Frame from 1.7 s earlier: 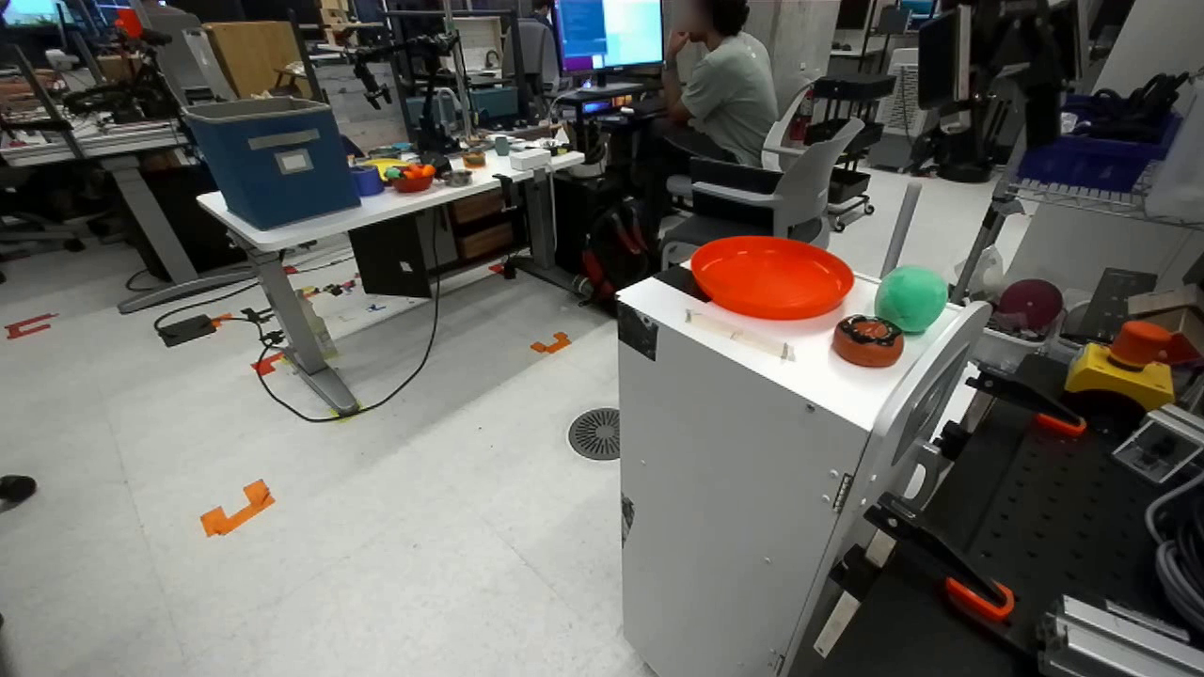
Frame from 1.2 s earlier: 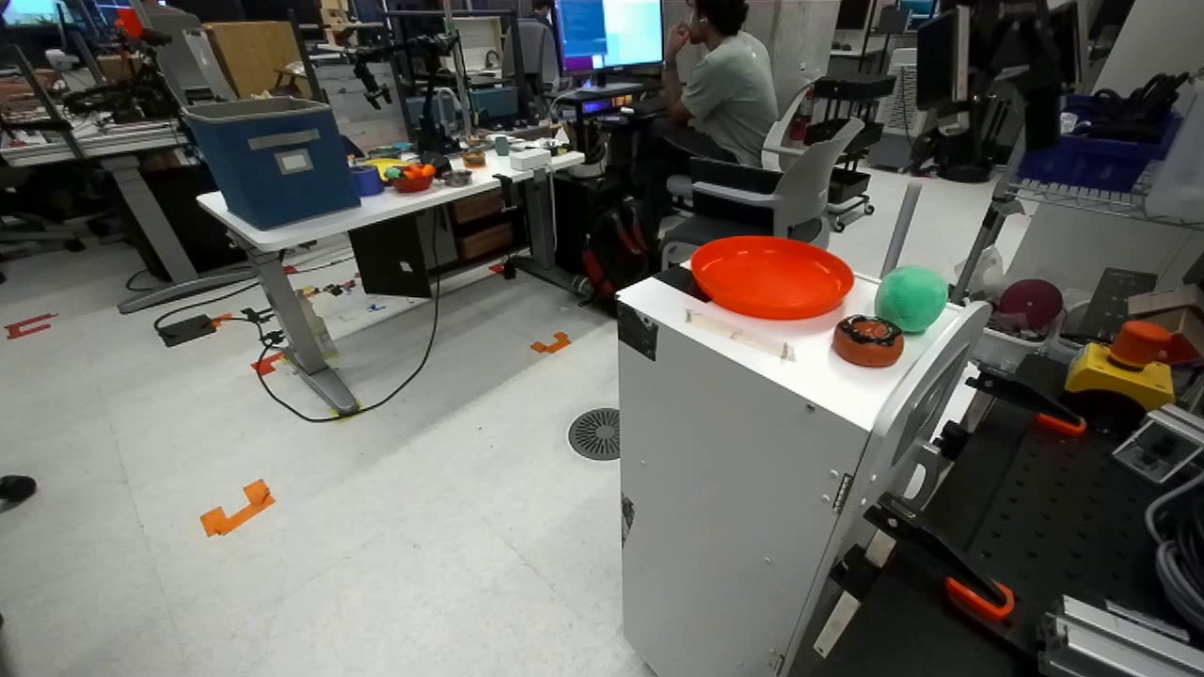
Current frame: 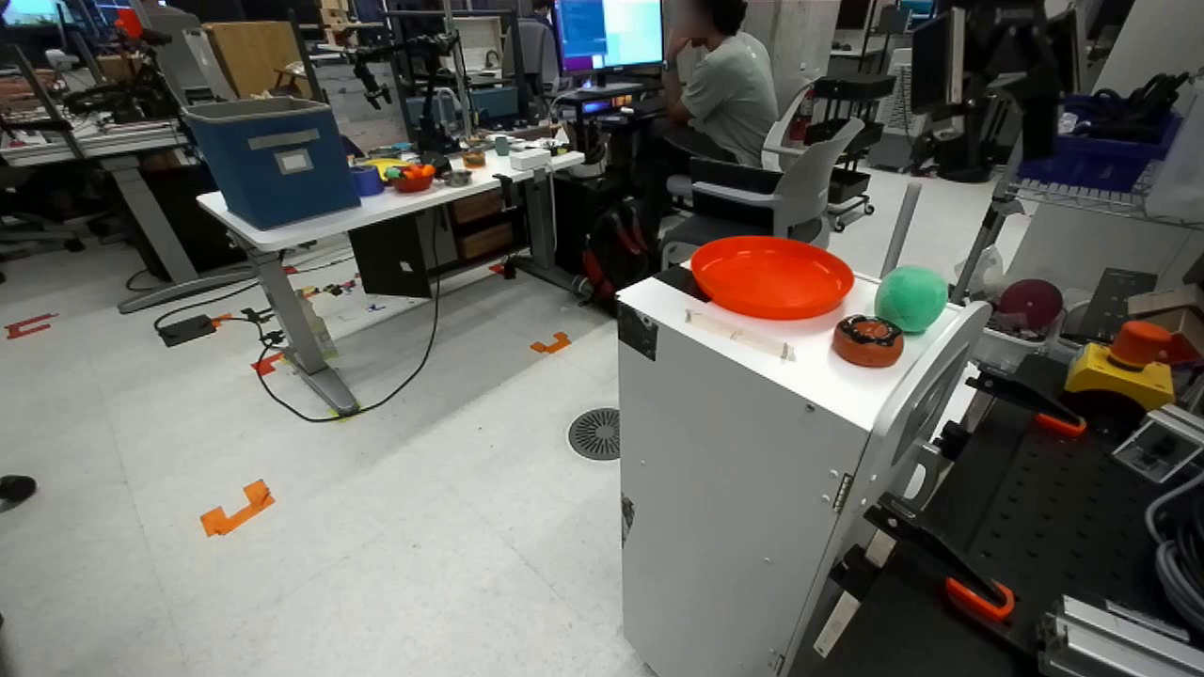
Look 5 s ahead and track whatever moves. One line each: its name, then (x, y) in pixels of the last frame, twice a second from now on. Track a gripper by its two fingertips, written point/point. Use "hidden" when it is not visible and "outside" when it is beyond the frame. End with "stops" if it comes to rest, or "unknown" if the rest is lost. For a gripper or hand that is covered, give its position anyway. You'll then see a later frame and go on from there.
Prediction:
gripper: (1037, 161)/(963, 173) (1033, 162)/(959, 173) (1031, 163)/(957, 174) (1060, 152)/(990, 172) (1102, 112)/(1040, 145) (943, 128)/(869, 128) (911, 131)/(839, 128) (923, 140)/(849, 144) (937, 143)/(858, 158) (949, 145)/(865, 167) (953, 144)/(868, 167)

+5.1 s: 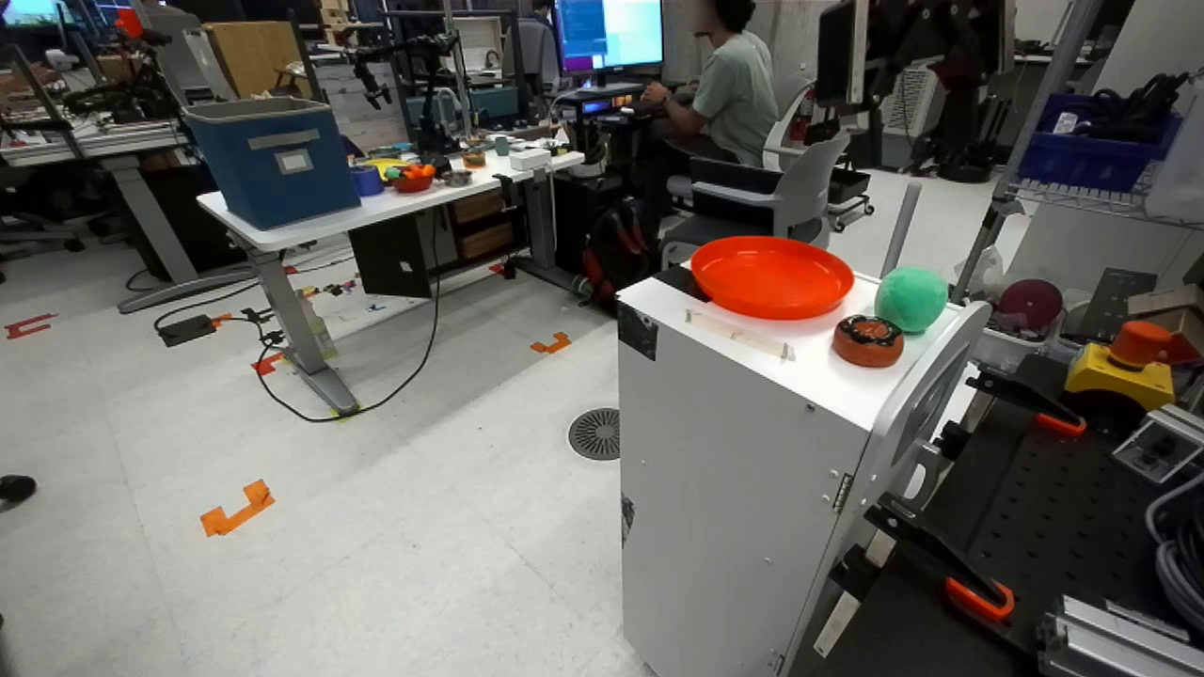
gripper: (955, 145)/(869, 167) (981, 142)/(893, 165) (1009, 136)/(918, 157) (1010, 135)/(918, 157) (1011, 134)/(917, 157) (1010, 134)/(914, 157) (1047, 123)/(951, 149) (1092, 113)/(990, 138) (1132, 91)/(1017, 119) (1156, 79)/(1033, 110) (1158, 77)/(1033, 109)

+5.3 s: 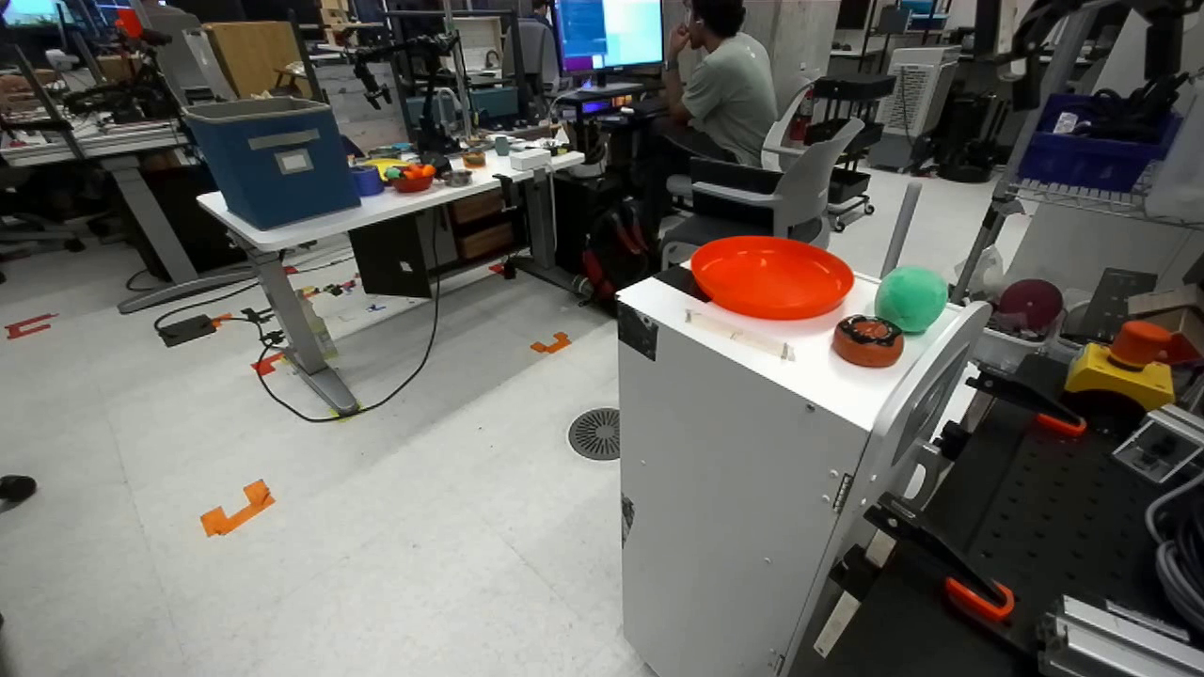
gripper: (1157, 79)/(1032, 111) (1156, 78)/(1031, 111) (1155, 78)/(1030, 111) (1169, 75)/(1042, 110) (1121, 77)/(1002, 102) (1013, 75)/(912, 73) (998, 71)/(902, 62) (998, 70)/(903, 62) (1002, 55)/(907, 45) (1025, 76)/(928, 70) (1054, 110)/(954, 109)

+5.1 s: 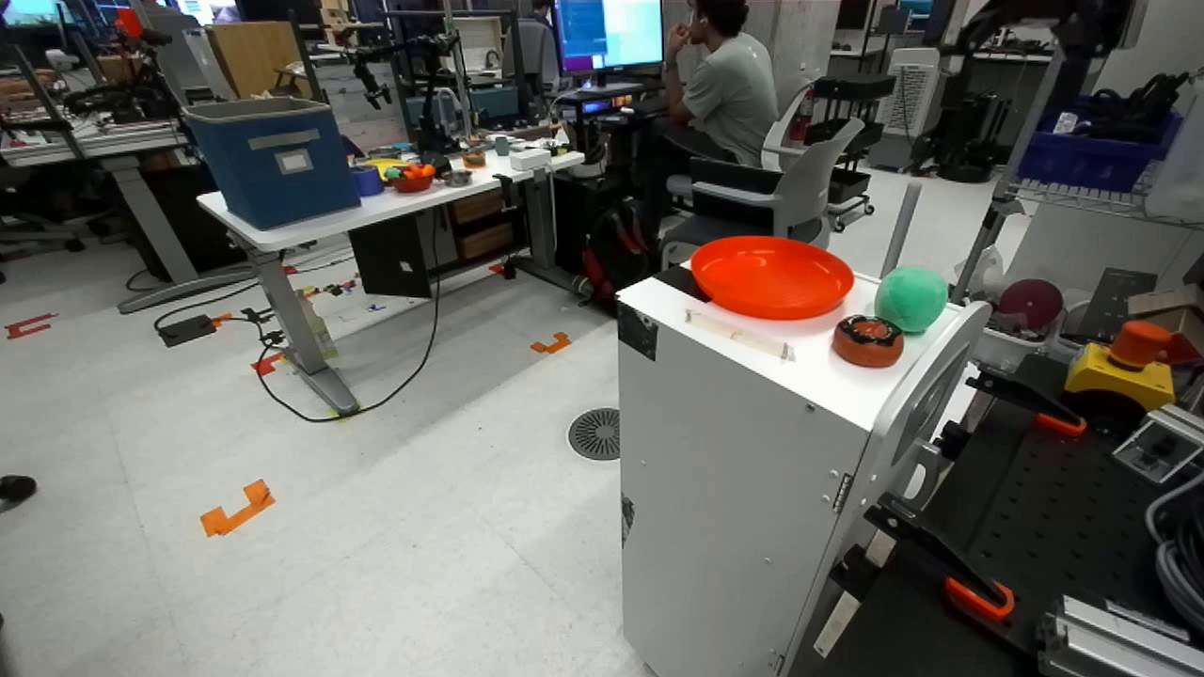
gripper: (1055, 112)/(955, 111) (1065, 117)/(964, 118) (1075, 159)/(975, 163) (1071, 171)/(973, 177) (1070, 149)/(975, 155) (1070, 135)/(979, 139) (1067, 124)/(978, 128) (1062, 114)/(975, 118) (1063, 104)/(977, 111) stops

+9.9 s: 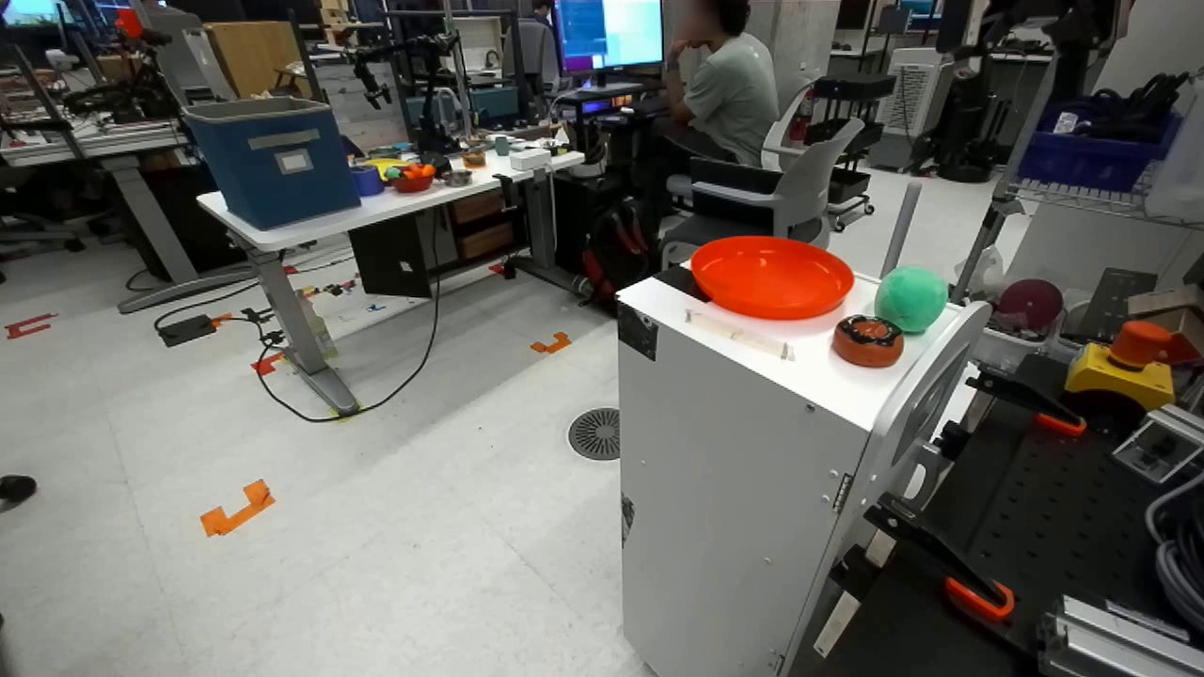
gripper: (1063, 104)/(977, 111) (1063, 104)/(977, 111) (1063, 104)/(977, 111) (1063, 106)/(977, 113) (1063, 107)/(977, 115) (1071, 122)/(985, 131) (1079, 161)/(997, 174) (1078, 160)/(996, 174) (1078, 162)/(995, 175) (1076, 167)/(995, 181) (1075, 176)/(994, 191)

